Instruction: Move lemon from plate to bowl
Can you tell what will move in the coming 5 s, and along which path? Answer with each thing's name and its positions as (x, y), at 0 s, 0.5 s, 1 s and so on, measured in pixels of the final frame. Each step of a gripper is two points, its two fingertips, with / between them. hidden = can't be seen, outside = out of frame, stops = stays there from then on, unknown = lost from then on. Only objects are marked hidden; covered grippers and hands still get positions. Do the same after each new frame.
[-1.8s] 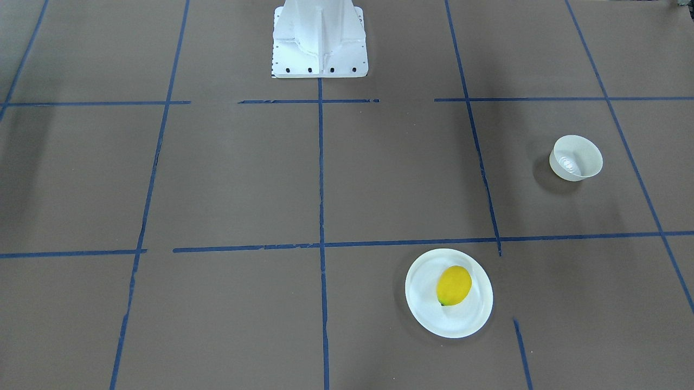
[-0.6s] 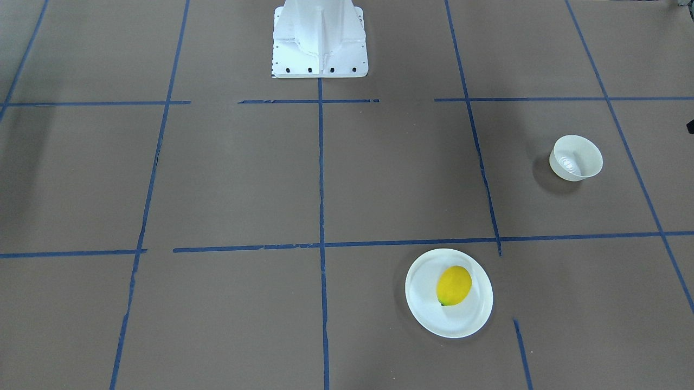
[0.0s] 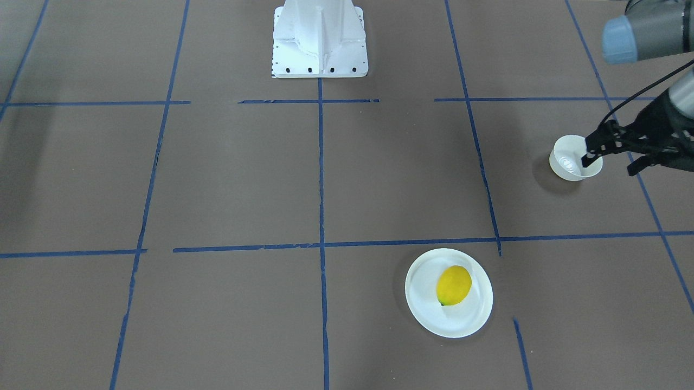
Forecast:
yellow lemon: (454, 285) (454, 285) (454, 285) (454, 285) (454, 285) (454, 285) (459, 286) (465, 288) (473, 284) (518, 221) (554, 179)
robot's left gripper: (628, 172)/(586, 164) (541, 208)/(498, 204) (505, 260)/(463, 255) (483, 283)/(442, 279) (478, 286)/(438, 282) (472, 285)/(433, 281) (470, 286)/(432, 281) (463, 288)/(434, 284) (480, 281)/(452, 279) (522, 220)/(494, 218) (566, 167)/(540, 166)

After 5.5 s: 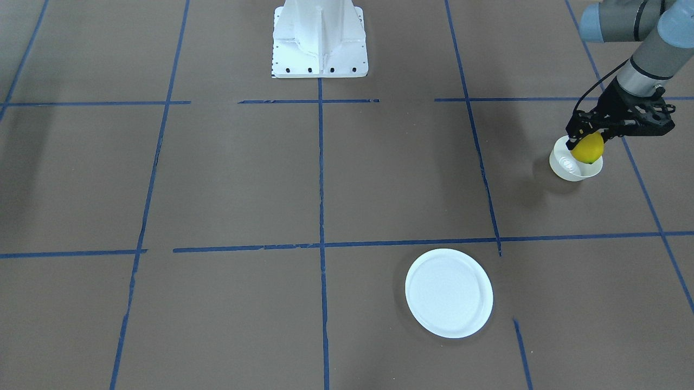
yellow lemon: (588, 147) (579, 152) stops
robot's left gripper: (592, 147)/(568, 148) (593, 149)/(570, 150) (598, 147)/(564, 147) (604, 147)/(570, 141) (670, 152)/(629, 144) outside/(690, 128) outside stops

